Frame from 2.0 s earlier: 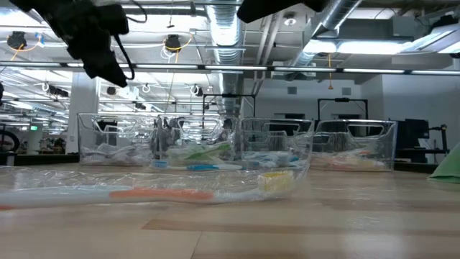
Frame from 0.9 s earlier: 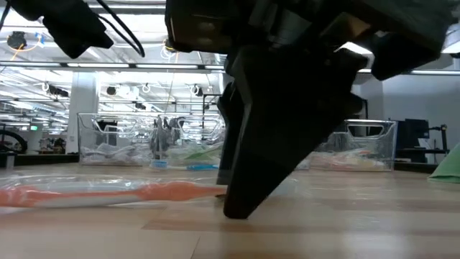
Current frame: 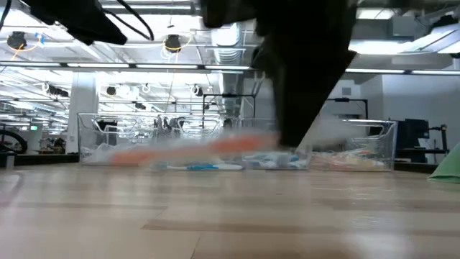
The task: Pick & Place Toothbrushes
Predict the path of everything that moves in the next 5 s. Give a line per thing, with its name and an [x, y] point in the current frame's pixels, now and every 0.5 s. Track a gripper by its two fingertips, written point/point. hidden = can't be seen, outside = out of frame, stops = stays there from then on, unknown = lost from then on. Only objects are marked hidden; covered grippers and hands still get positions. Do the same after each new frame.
orange wrapped toothbrush: [219, 147] [327, 58] hidden [356, 64] [345, 115] [345, 145] [346, 154] stops
robot's left gripper: [125, 40]/[119, 34] [152, 35]/[150, 35] [194, 6]/[194, 5] [201, 4]/[200, 1] [200, 5]/[198, 2] [198, 14]/[196, 12] [195, 20]/[192, 15] [199, 29]/[196, 21] [199, 27]/[196, 18] [199, 25]/[195, 17] [165, 108]/[163, 107]
robot's right gripper: [287, 151]/[287, 151] [371, 61]/[370, 61] [342, 13]/[342, 13] [356, 79]/[356, 79] [347, 119]/[347, 119] [335, 130]/[342, 130] [350, 77]/[354, 83] [385, 26]/[381, 38] outside/[412, 3] outside outside/[444, 25]

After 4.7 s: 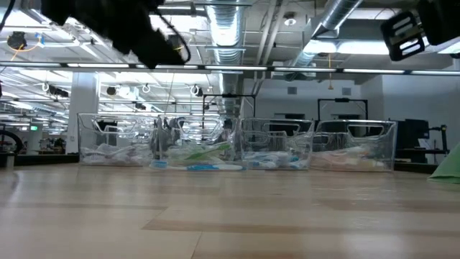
blue wrapped toothbrush: [197, 166] [197, 166] [197, 166] [198, 166] [206, 167] [208, 166] [213, 156] [219, 143] [218, 78] [209, 16] hidden
robot's left gripper: [185, 62]/[180, 56] [156, 124]/[155, 123] [156, 136]/[155, 136] [157, 156]/[158, 157] [163, 169]/[165, 172] [165, 170]/[165, 171] [164, 173]/[164, 173] [162, 160]/[162, 160] [170, 109]/[170, 109] [183, 26]/[183, 26] outside
robot's right gripper: outside [454, 27]/[425, 42] [448, 36]/[421, 51] [448, 34]/[421, 49] [448, 34]/[421, 49] [448, 34]/[421, 49] [448, 34]/[421, 50] [447, 34]/[421, 50] [430, 38]/[403, 58] [377, 12]/[345, 43] outside/[318, 10]

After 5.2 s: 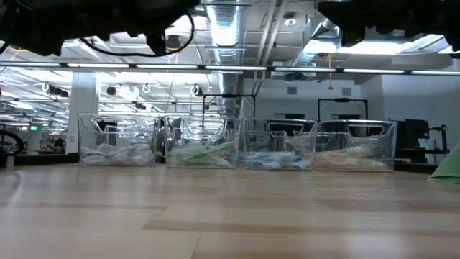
blue wrapped toothbrush: hidden hidden hidden hidden hidden hidden [243, 1] [248, 2] [286, 14] [294, 55] [280, 117]
robot's left gripper: outside outside outside outside outside outside [229, 1]/[229, 1] [230, 6]/outside [231, 12]/outside [207, 56]/[202, 39] [164, 60]/[151, 38]
robot's right gripper: outside/[319, 6] outside outside outside outside outside outside outside outside [292, 48]/[292, 49] [276, 117]/[278, 119]

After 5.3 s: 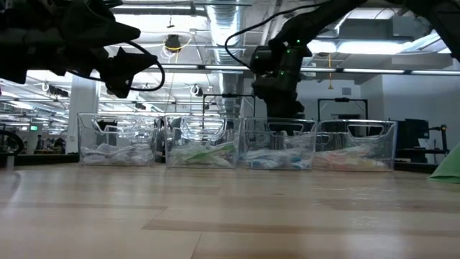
robot's left gripper: [156, 59]/[140, 36] [154, 57]/[136, 34] [159, 21]/[137, 1] [159, 50]/[131, 51] [51, 8]/outside [0, 82]/outside outside outside outside outside outside
robot's right gripper: [269, 128]/[276, 132] [280, 83]/[288, 92] [310, 10]/[305, 28] [390, 50]/[368, 54] [386, 76]/[367, 75] [355, 86]/[346, 84] [345, 85]/[338, 84] [326, 30]/[321, 47] outside/[288, 8] outside/[283, 1] outside/[284, 2]

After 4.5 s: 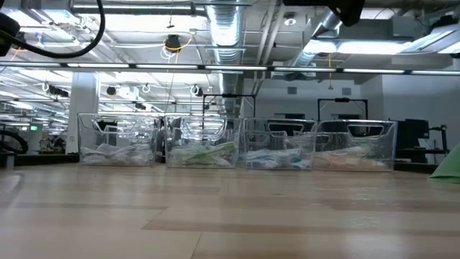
green wrapped toothbrush: hidden hidden hidden hidden hidden hidden hidden [29, 4] [58, 6] [87, 9] [114, 10]
robot's left gripper: outside outside outside outside outside outside [2, 127]/[2, 127] outside outside outside outside
robot's right gripper: outside/[283, 1] outside/[284, 2] outside/[283, 2] outside/[284, 1] outside outside outside/[178, 16] outside outside outside outside

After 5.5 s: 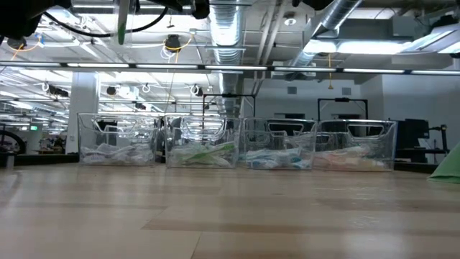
green wrapped toothbrush: [124, 11] [112, 11] [127, 12] [176, 26] [214, 52] [215, 97] [197, 145] stops
robot's left gripper: outside outside outside outside outside [114, 6]/outside [114, 10]/outside [113, 10]/outside [121, 19]/outside [121, 24]/[98, 6] [121, 26]/[98, 8]
robot's right gripper: outside outside outside outside [207, 58]/[209, 60] [207, 106]/[209, 108] [196, 106]/[208, 113] [241, 67]/[247, 76] [317, 12]/[317, 12] [362, 7]/[362, 7] [371, 58]/[371, 58]

